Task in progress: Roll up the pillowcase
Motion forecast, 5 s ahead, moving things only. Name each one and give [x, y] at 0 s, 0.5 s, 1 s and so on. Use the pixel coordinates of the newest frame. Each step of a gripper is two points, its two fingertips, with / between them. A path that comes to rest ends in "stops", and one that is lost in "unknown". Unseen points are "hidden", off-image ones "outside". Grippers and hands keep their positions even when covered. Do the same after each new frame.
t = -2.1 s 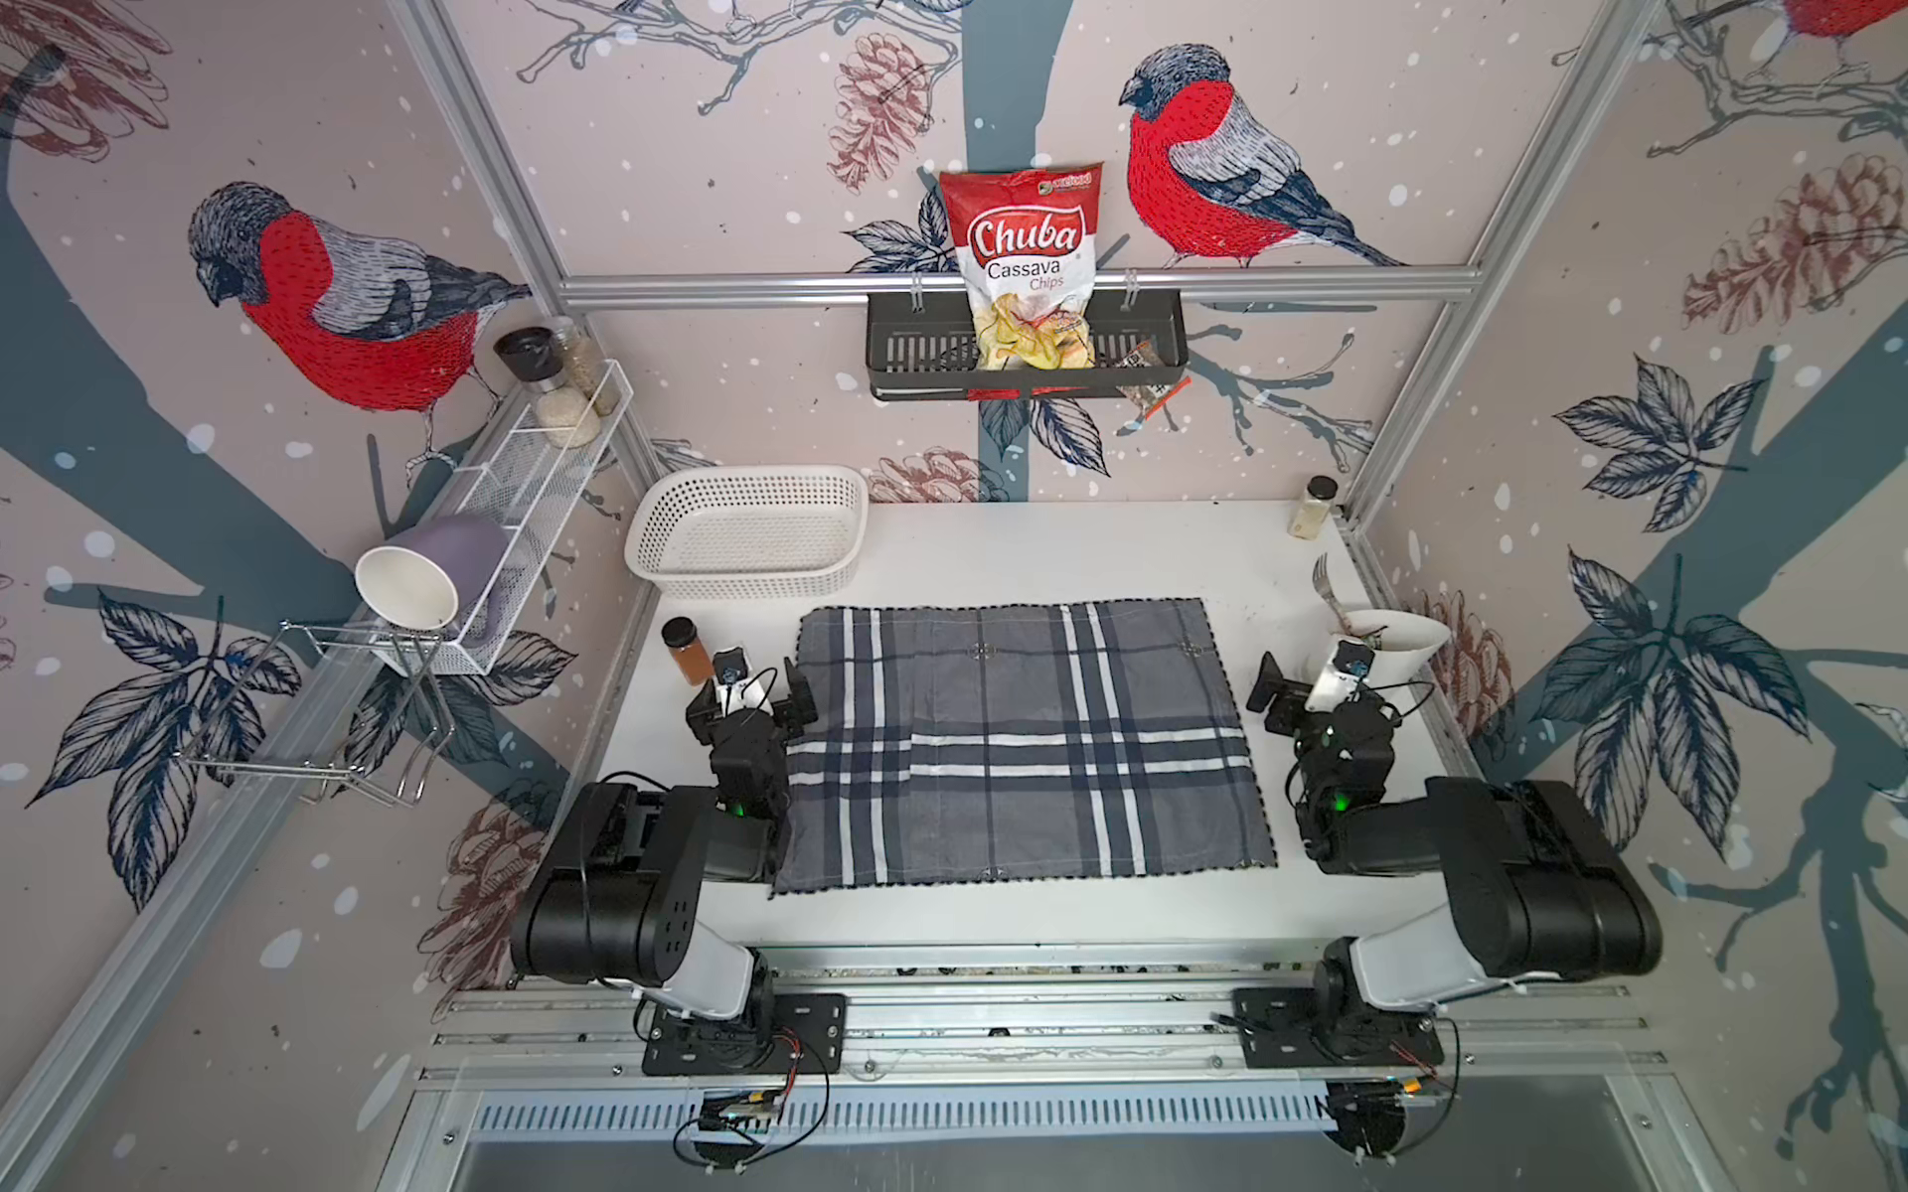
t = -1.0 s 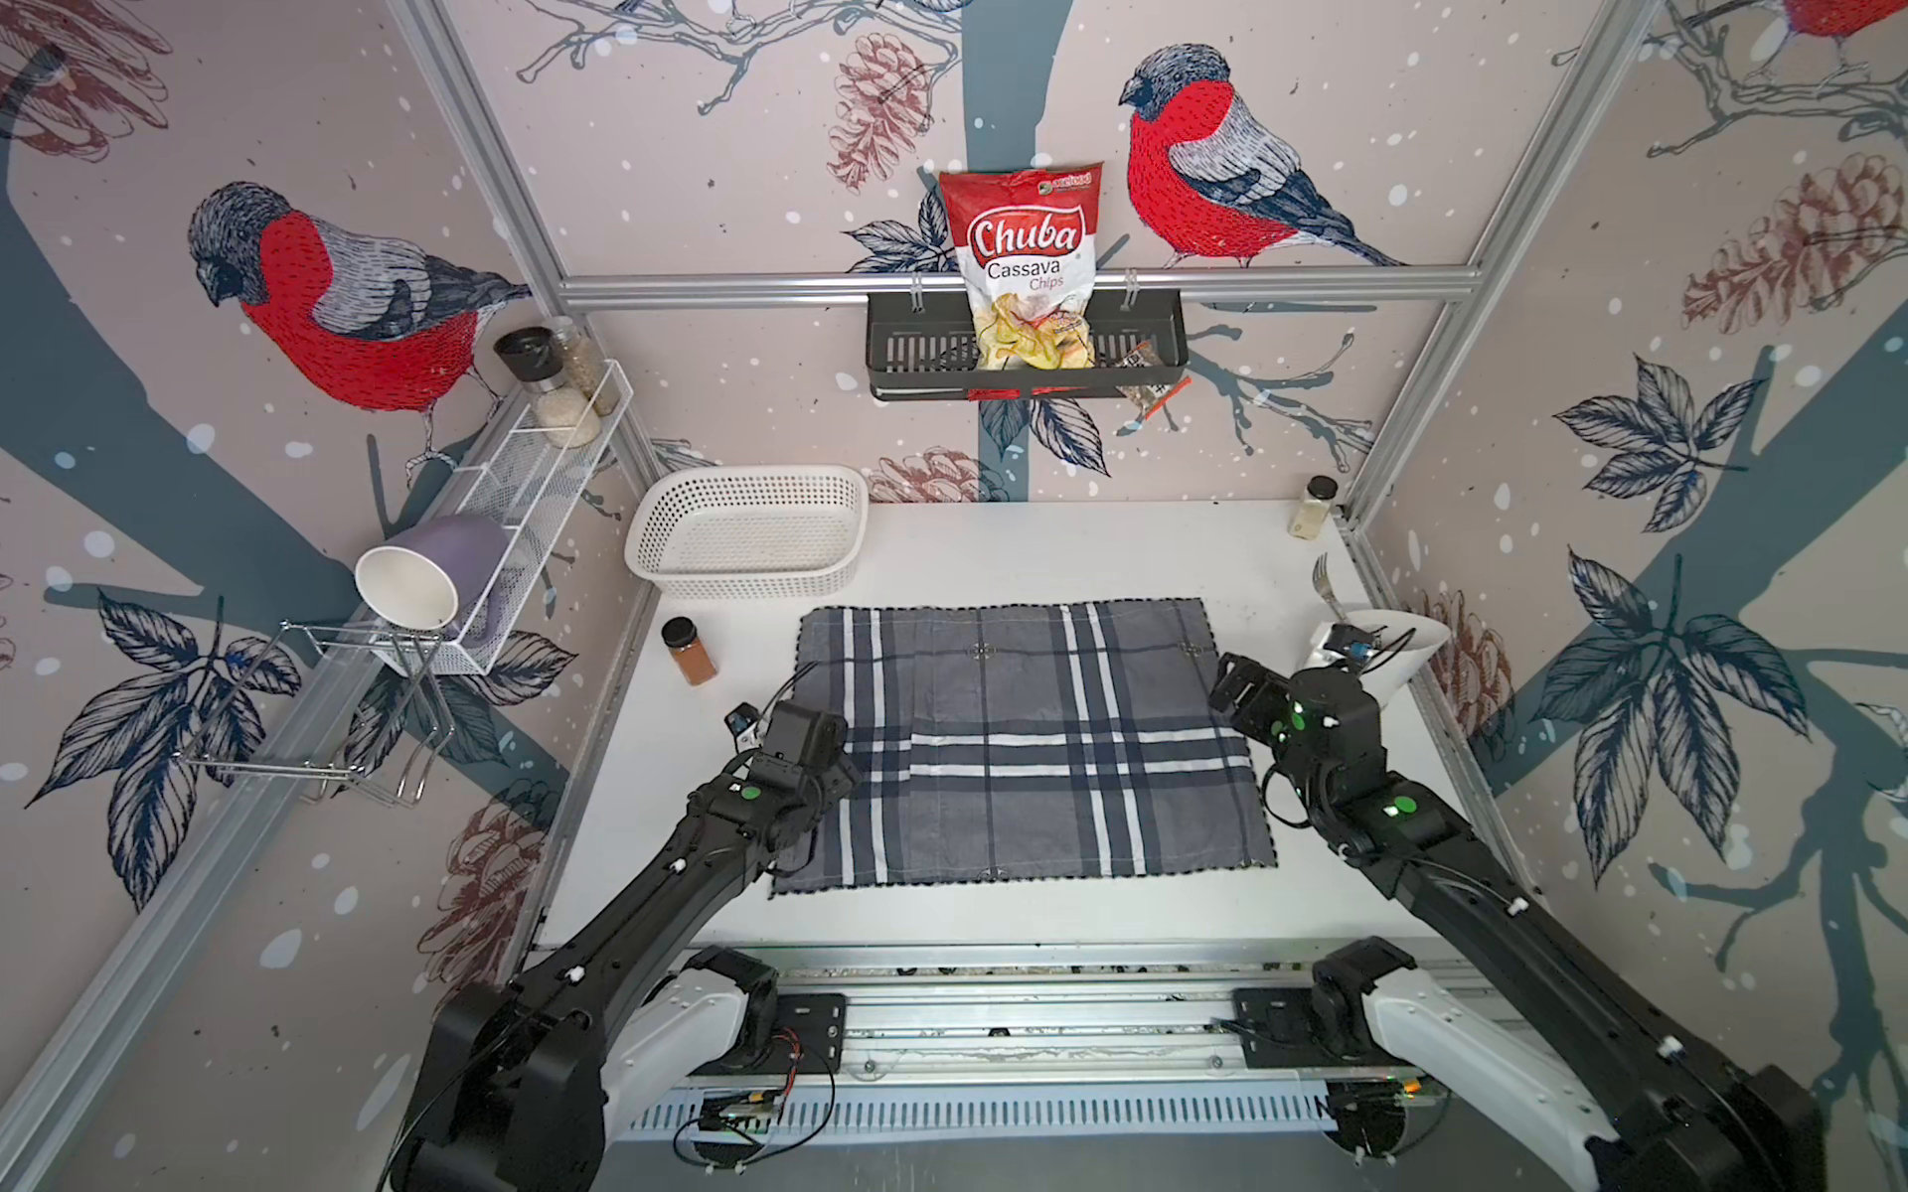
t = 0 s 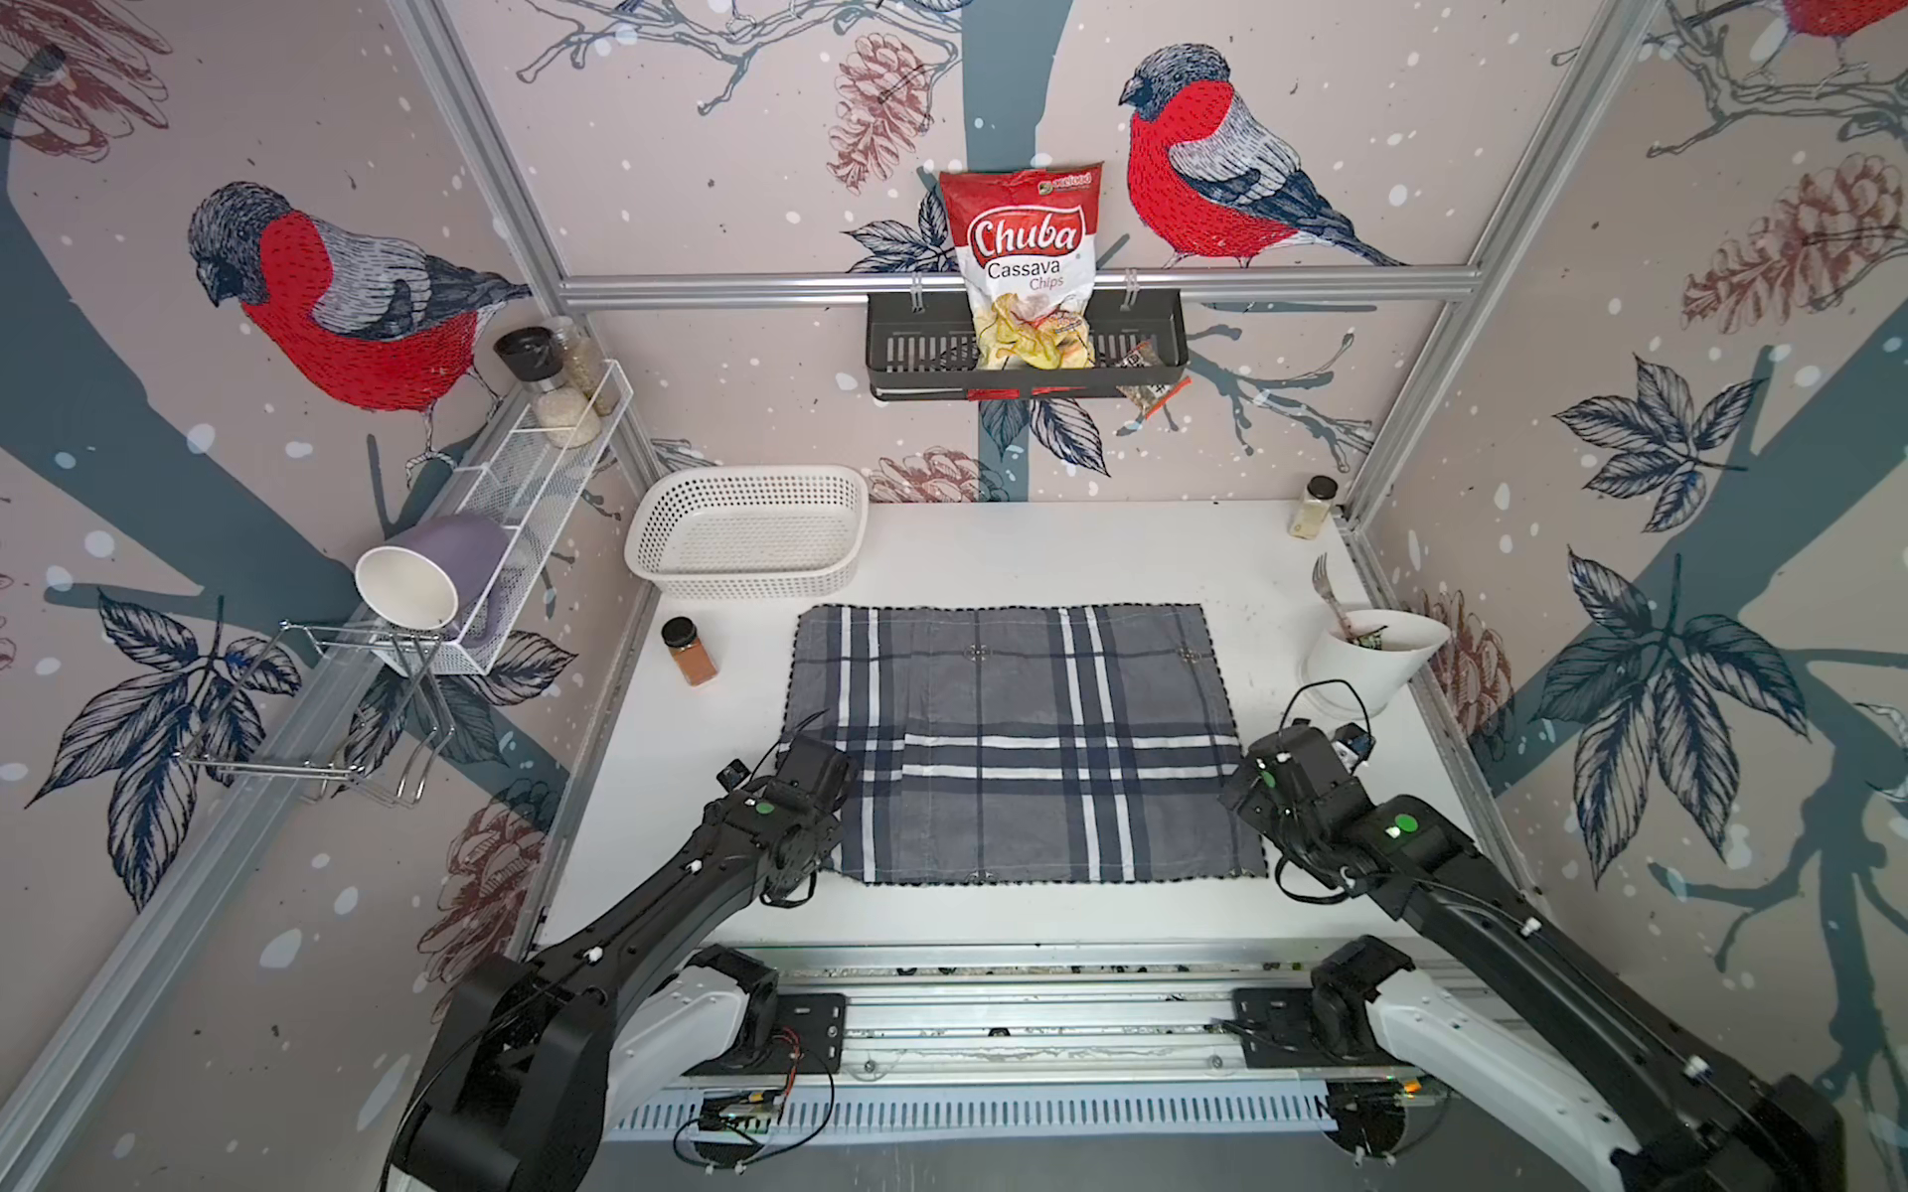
robot's left gripper: [801, 848]/[803, 846] [798, 823]/[800, 821] [800, 824]/[802, 822] [799, 815]/[800, 813] [787, 784]/[789, 782] [762, 749]/[764, 748] [793, 738]/[795, 736] [790, 704]/[793, 703] [797, 678]/[799, 677] [802, 674]/[804, 672] [805, 658]/[808, 656]
robot's right gripper: [1235, 780]/[1303, 833] [1228, 851]/[1295, 907] [1221, 855]/[1263, 893] [1236, 855]/[1239, 857] [1252, 803]/[1255, 805] [1275, 782]/[1277, 784] [1278, 752]/[1281, 754] [1286, 699]/[1288, 701] [1274, 669]/[1277, 671] [1247, 658]/[1248, 659] [1234, 645]/[1238, 647]

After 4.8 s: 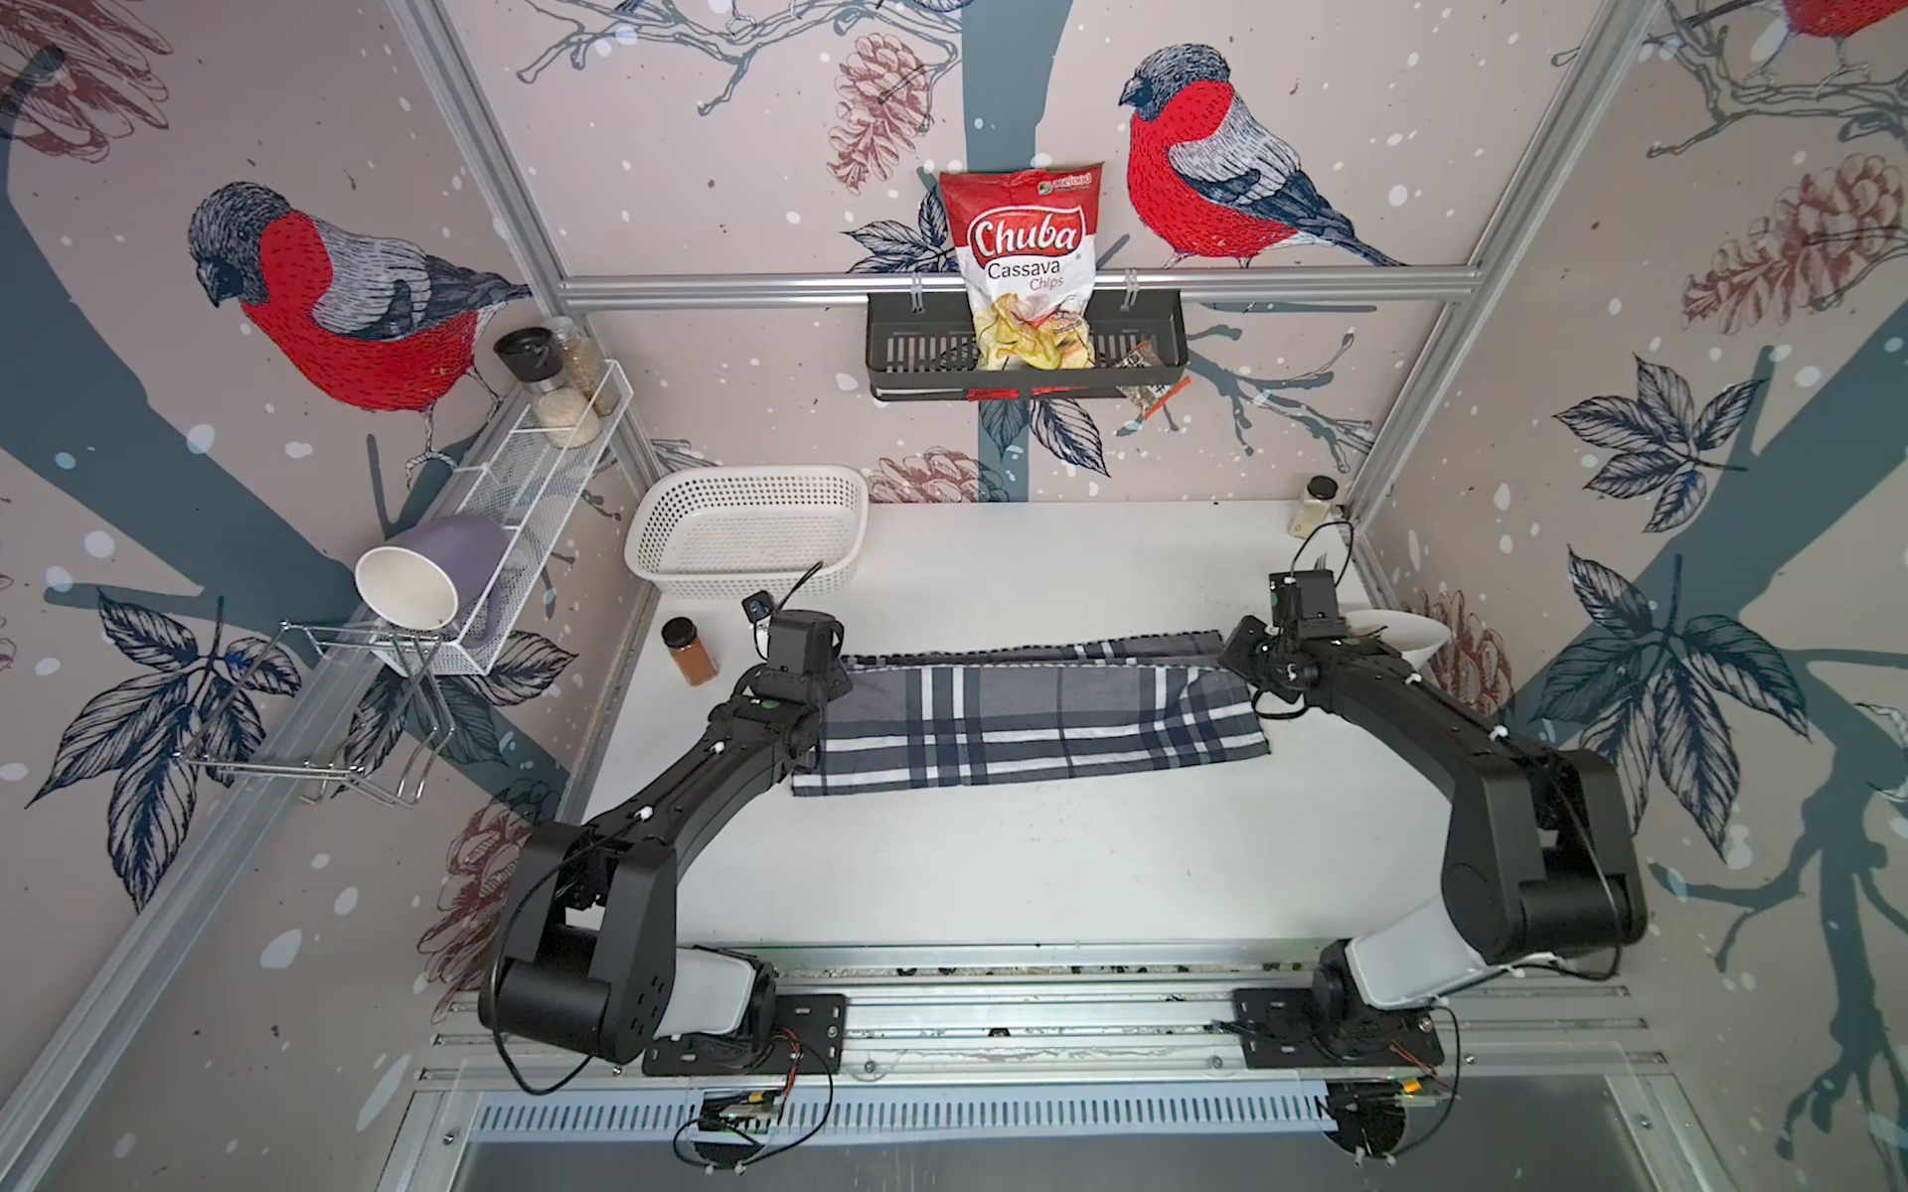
grey plaid pillowcase: [1026, 715] [1026, 715] [1022, 715] [1014, 715] [981, 706] [983, 706] [981, 706] [986, 706] [995, 703] stops
robot's left gripper: [804, 663]/[807, 662] [766, 641]/[830, 608] [832, 703]/[835, 702] [838, 745]/[840, 744] [870, 800]/[872, 799] [926, 831]/[928, 830] [854, 772]/[856, 771] [888, 811]/[890, 811] [943, 824]/[945, 823] [888, 762]/[902, 752] [846, 834]/[886, 800]
robot's right gripper: [1238, 654]/[1240, 656] [1219, 592]/[1263, 622] [1192, 722]/[1195, 723] [1164, 726]/[1166, 727] [1110, 638]/[1111, 639] [1046, 592]/[1047, 592] [1000, 762]/[1002, 762] [1018, 768]/[1020, 768] [1025, 756]/[1027, 756] [981, 837]/[1033, 774] [996, 894]/[1027, 818]

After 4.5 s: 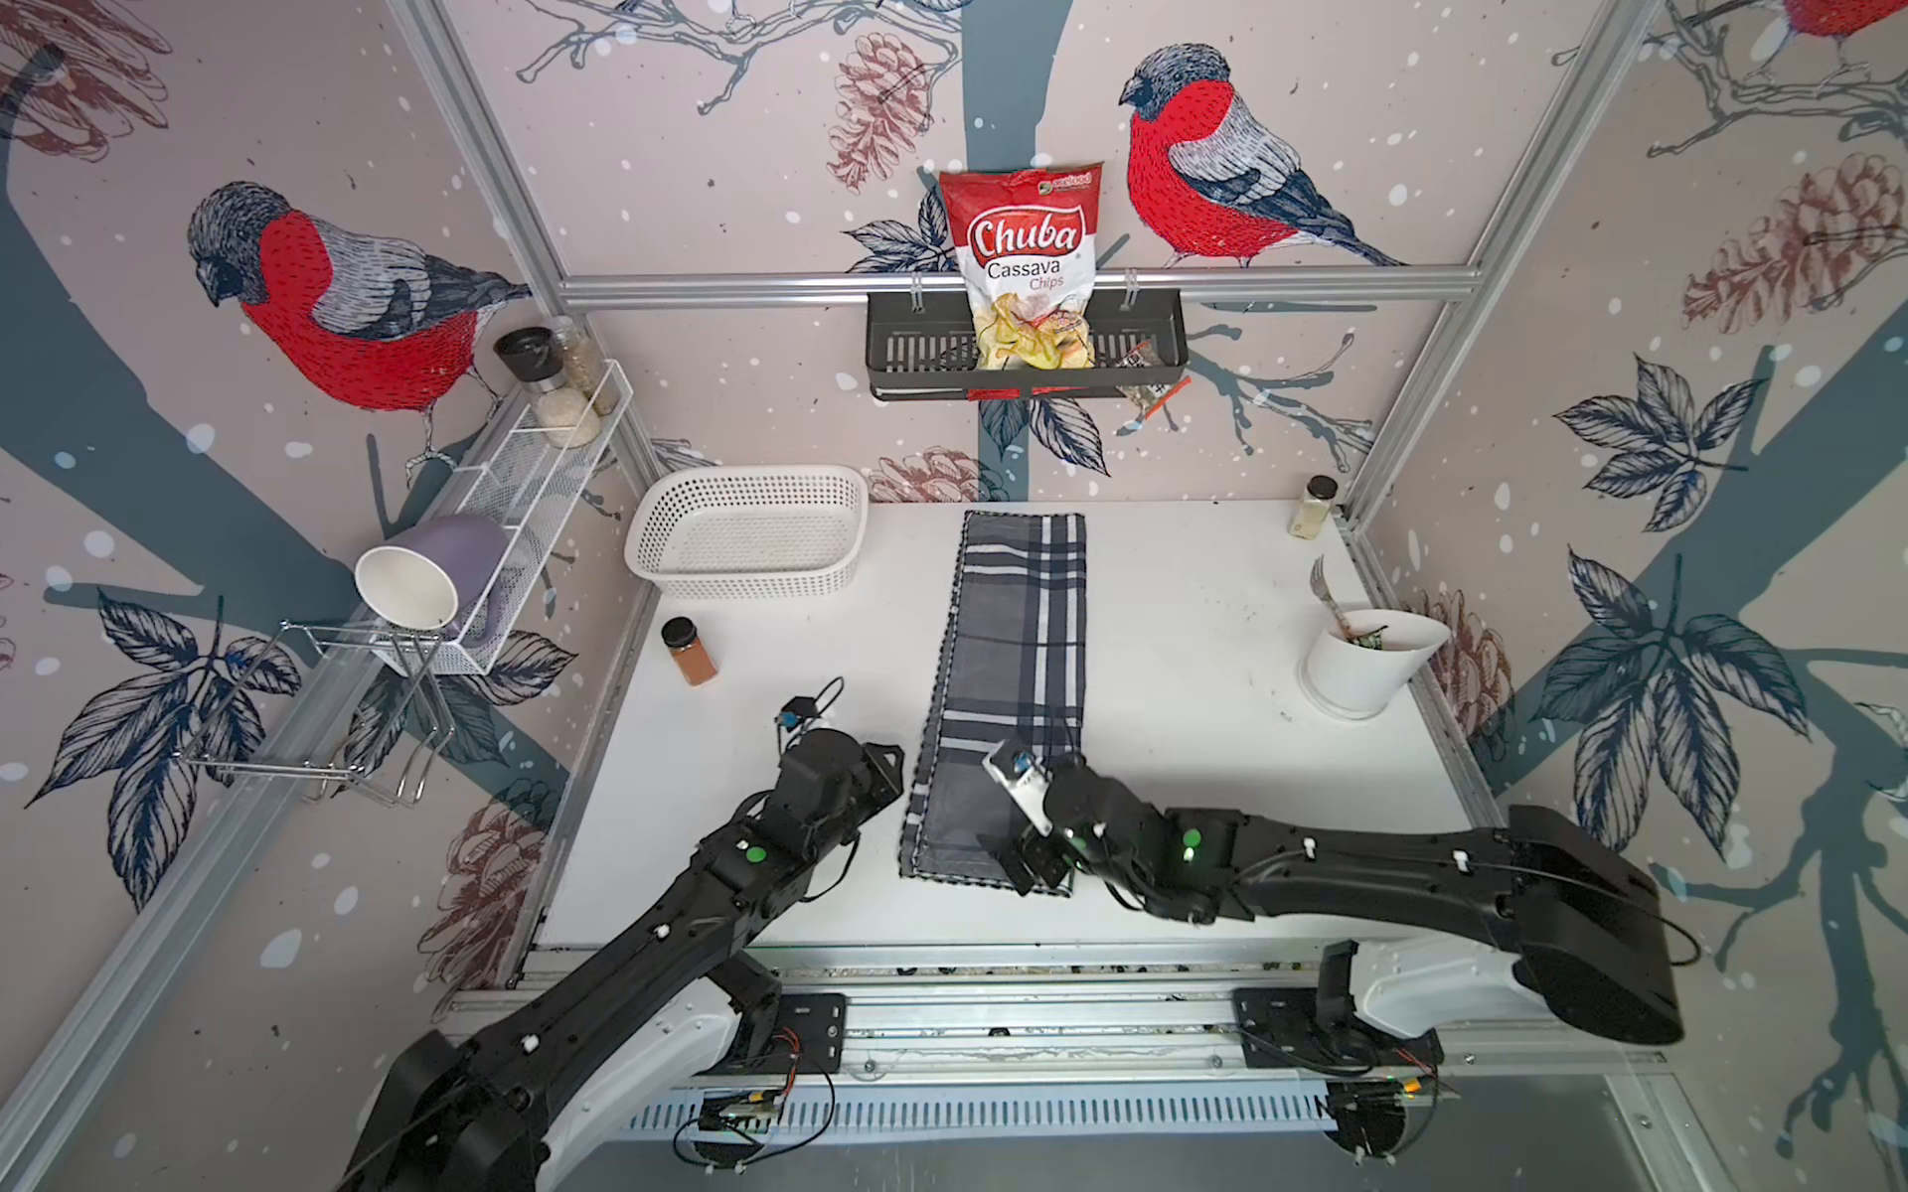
robot's left gripper: [888, 762]/[902, 752] [846, 834]/[886, 800] [851, 830]/[890, 797] [849, 833]/[888, 799] [853, 805]/[890, 778] [858, 779]/[899, 755] [905, 768]/[925, 759] [921, 766]/[944, 757] [896, 745]/[928, 730] [880, 728]/[914, 716] [907, 740]/[946, 731]
robot's right gripper: [981, 837]/[1033, 774] [996, 894]/[1027, 818] [983, 901]/[1010, 827] [991, 870]/[992, 866] [997, 827]/[998, 825] [1000, 775]/[1018, 744] [1007, 834]/[1036, 759] [1007, 837]/[1035, 774] [1019, 817]/[1020, 814] [1007, 808]/[1008, 806] [1020, 776]/[1021, 775]

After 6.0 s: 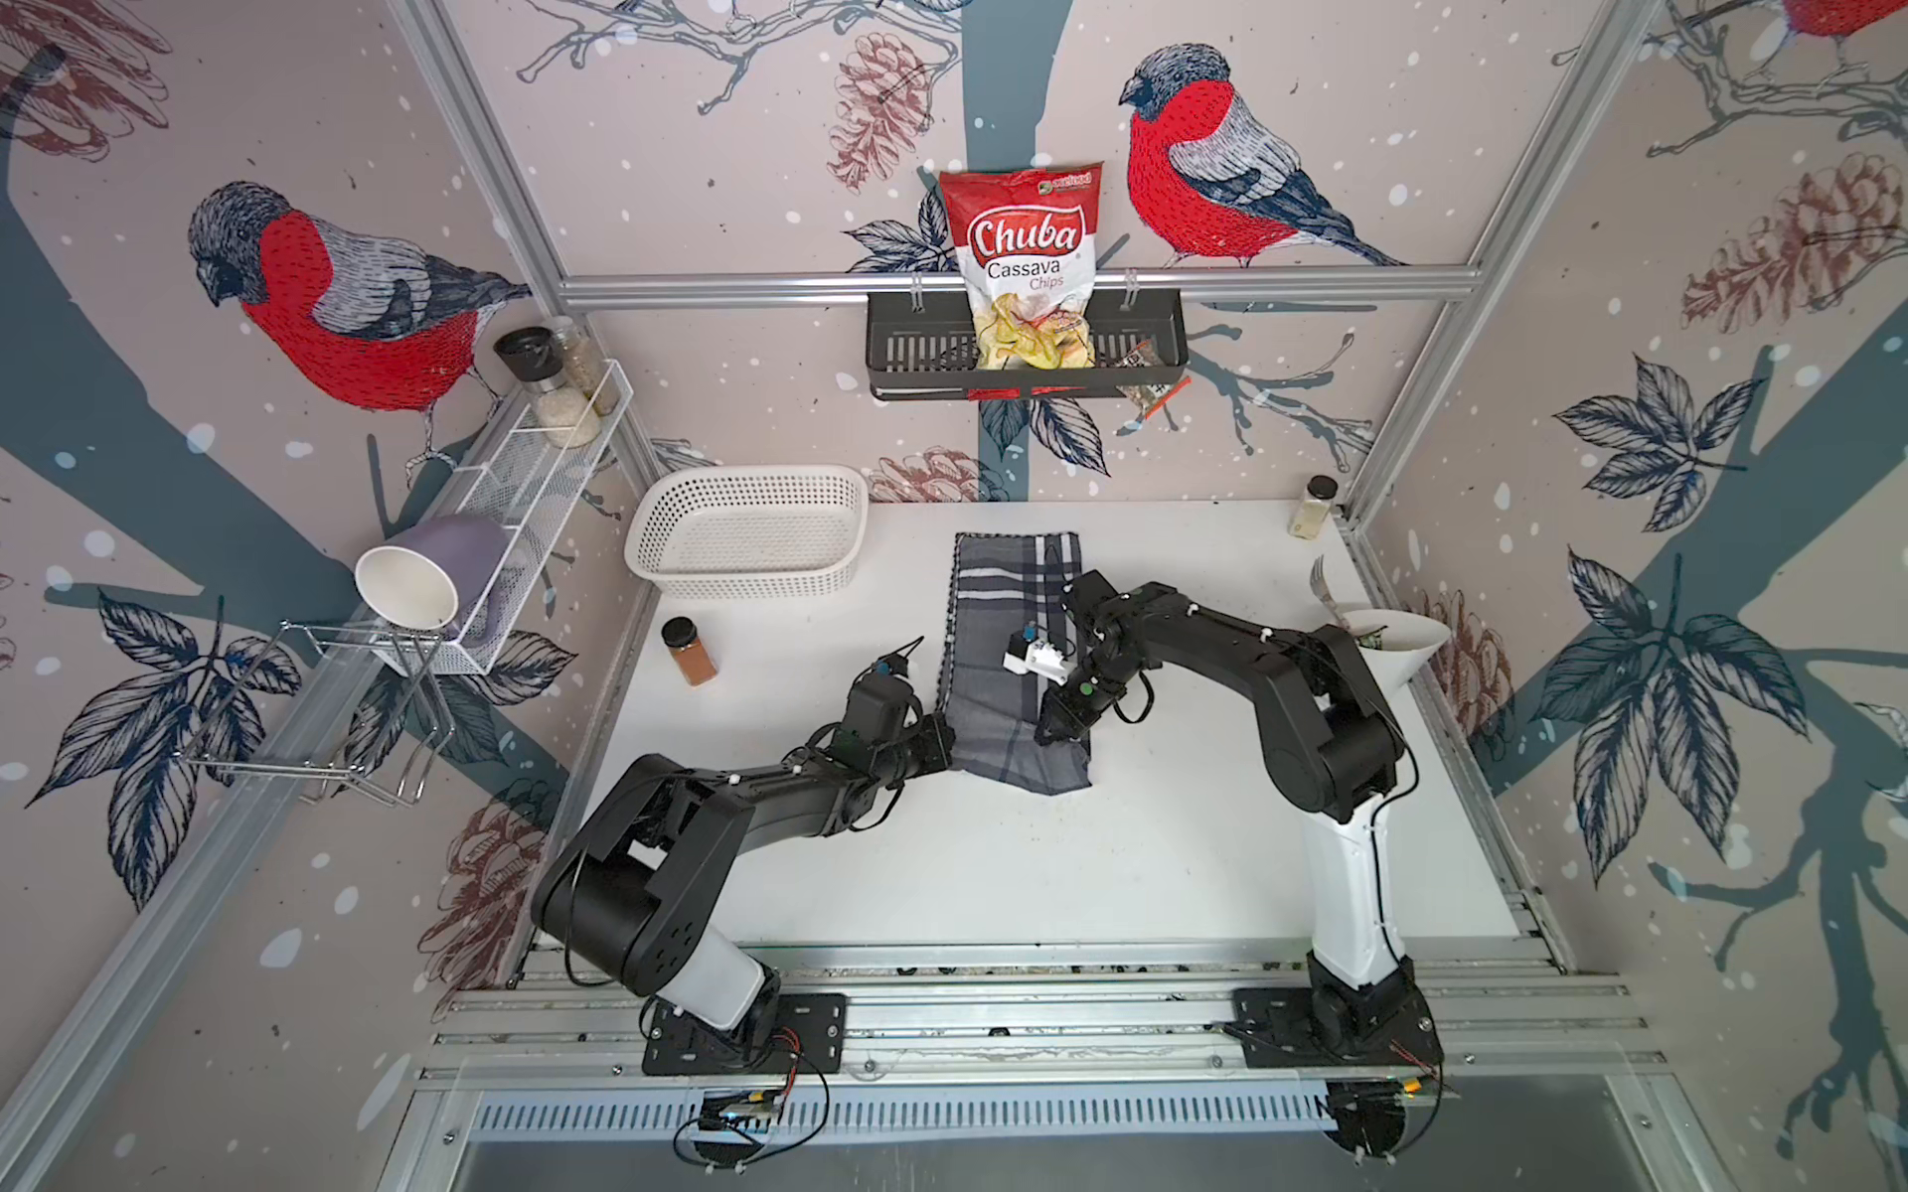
robot's left gripper: [951, 735]/[953, 734] [949, 741]/[951, 741] [951, 735]/[953, 735] [949, 743]/[951, 742] [881, 734]/[932, 706] [869, 739]/[922, 717] [907, 719]/[950, 714] [921, 728]/[950, 724] [915, 737]/[938, 732] [909, 741]/[930, 734] [899, 737]/[926, 726]
robot's right gripper: [1038, 742]/[1039, 741] [1042, 711]/[1073, 684] [1025, 845]/[1049, 773] [1025, 767]/[1042, 724] [1014, 777]/[1015, 773] [1018, 789]/[1019, 787] [1015, 767]/[1016, 766] [1013, 746]/[1014, 744] [996, 713]/[1019, 681] [992, 826]/[1006, 754] [991, 770]/[992, 769]

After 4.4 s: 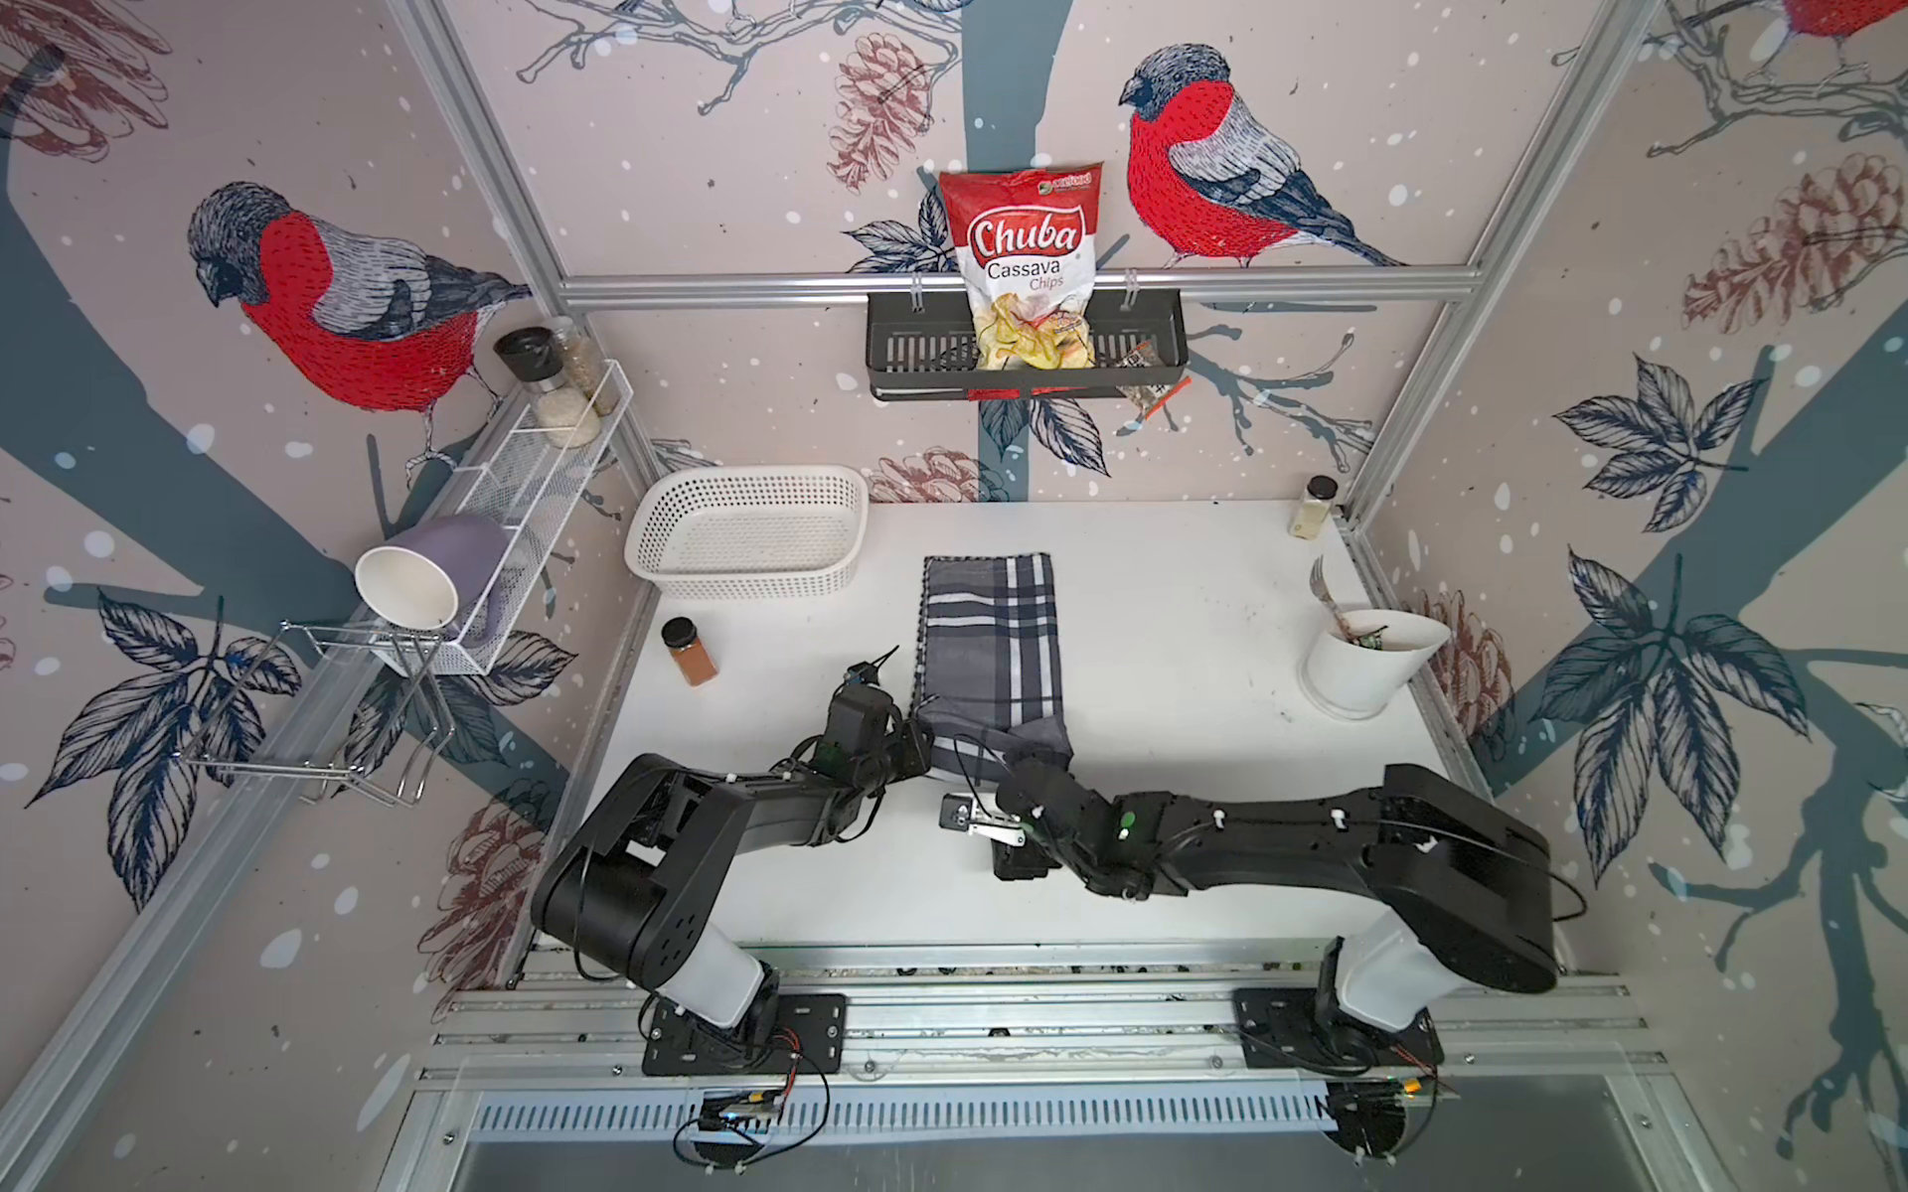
grey plaid pillowcase: [990, 673] [986, 667] [982, 688] [983, 712] [981, 709] [976, 696] [963, 690] [949, 685] stops
robot's left gripper: [911, 740]/[932, 734] [907, 738]/[928, 731] [836, 735]/[887, 703] [859, 738]/[910, 723] [874, 743]/[923, 732] [881, 751]/[922, 740] [866, 750]/[916, 731] [833, 746]/[885, 718] [853, 760]/[891, 740] stops
robot's right gripper: [997, 835]/[1008, 758] [993, 781]/[998, 760] [990, 807]/[991, 803] [982, 809]/[983, 807] [989, 790]/[990, 789] [985, 759]/[986, 758] [963, 745]/[965, 743] [963, 752]/[964, 750] [944, 748]/[945, 746] [942, 744]/[965, 701] [940, 841]/[946, 766]

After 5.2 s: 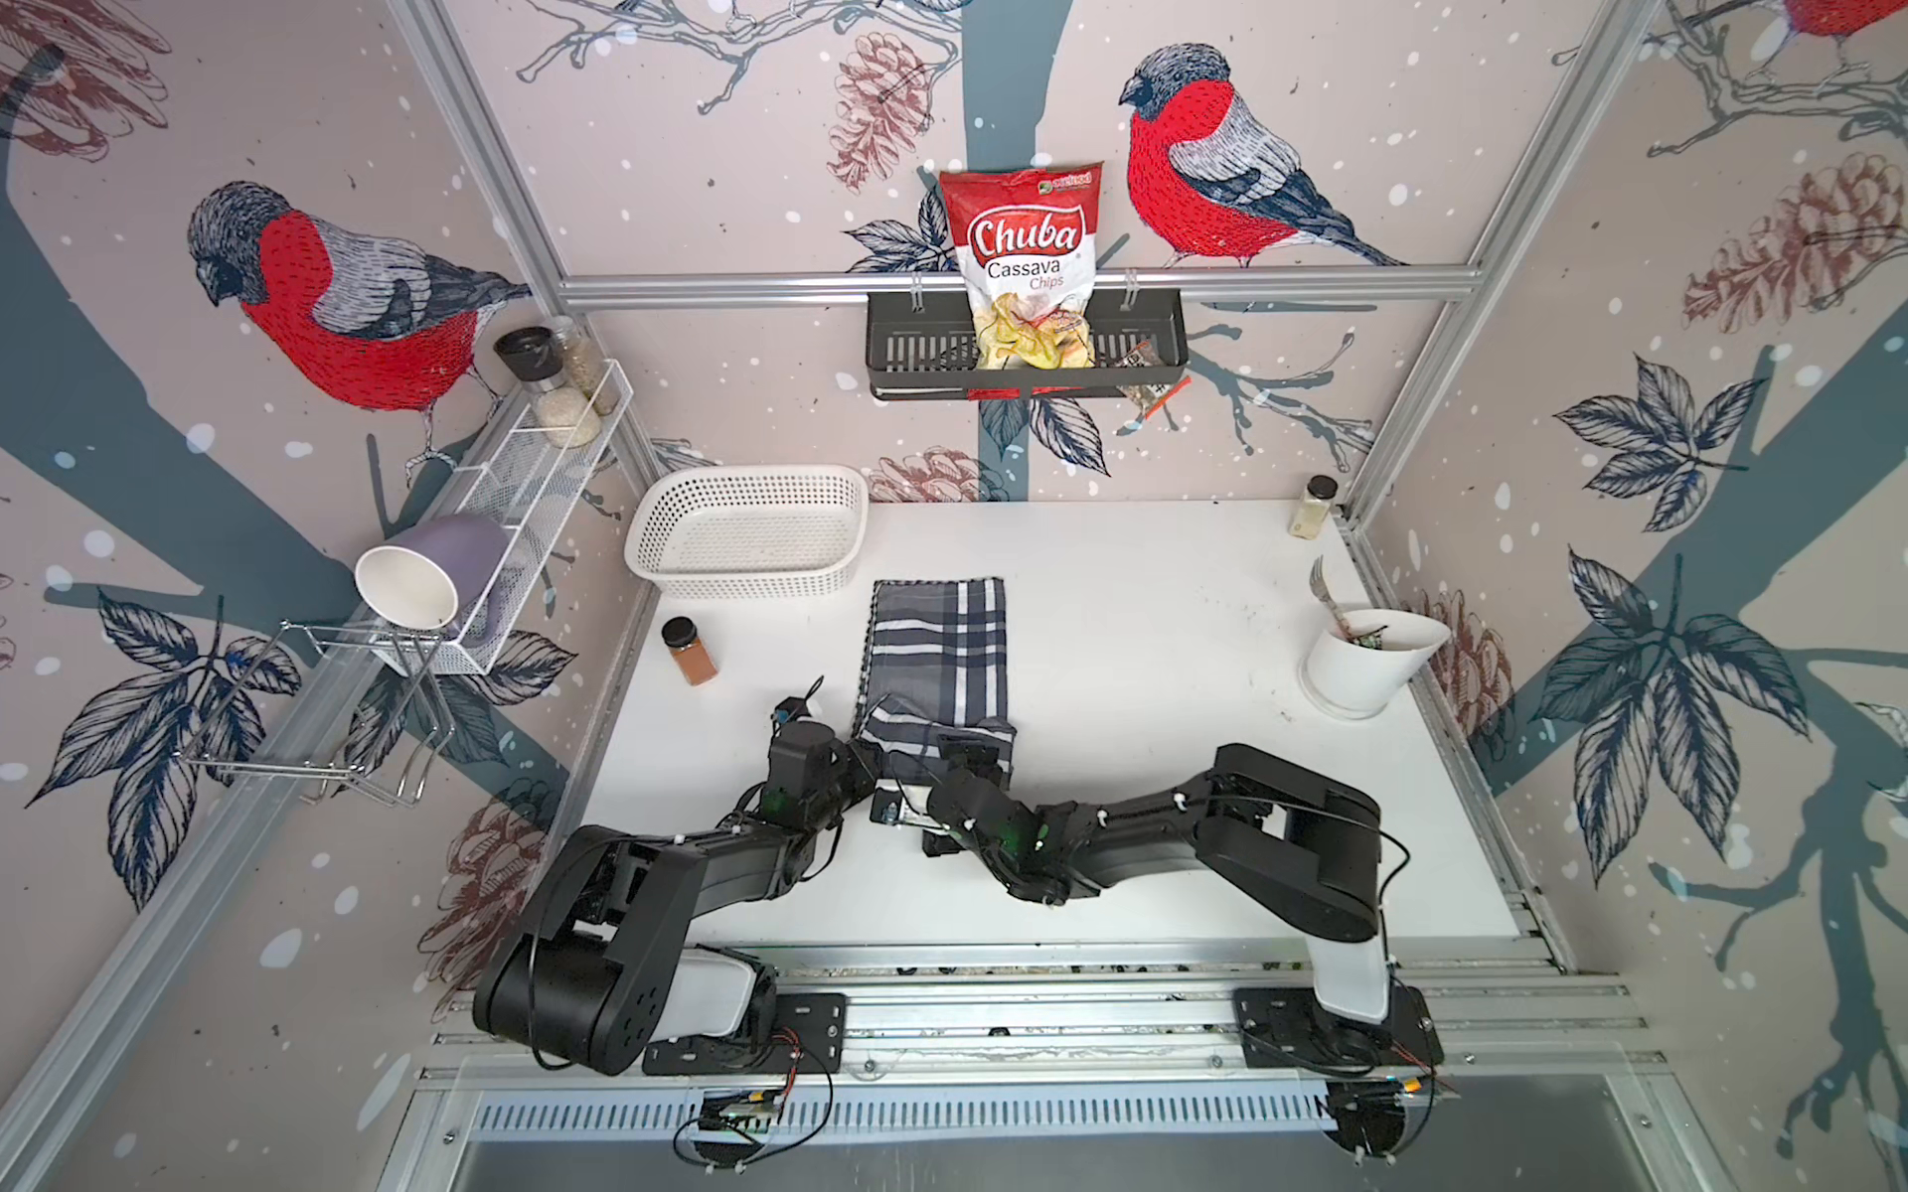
grey plaid pillowcase: [933, 685] [939, 694] [963, 745] [967, 735] [972, 724] [972, 719] [973, 718] [972, 723] [958, 746] [951, 760] [951, 763]
robot's left gripper: [862, 761]/[880, 749] [809, 762]/[840, 728] [820, 763]/[856, 737] [830, 764]/[870, 741] [859, 752]/[904, 731] [874, 744]/[908, 728] [872, 743]/[907, 726] [858, 750]/[899, 728] [808, 735]/[853, 704] [849, 738]/[897, 717] [870, 753]/[901, 740]
robot's right gripper: [929, 805]/[942, 740] [948, 797]/[949, 793] [958, 823]/[959, 821] [953, 782]/[954, 781] [965, 764]/[966, 765] [972, 737]/[993, 734] [943, 842]/[962, 766] [958, 778]/[961, 766] [966, 755]/[968, 753] [953, 768]/[954, 768] [945, 765]/[987, 737]

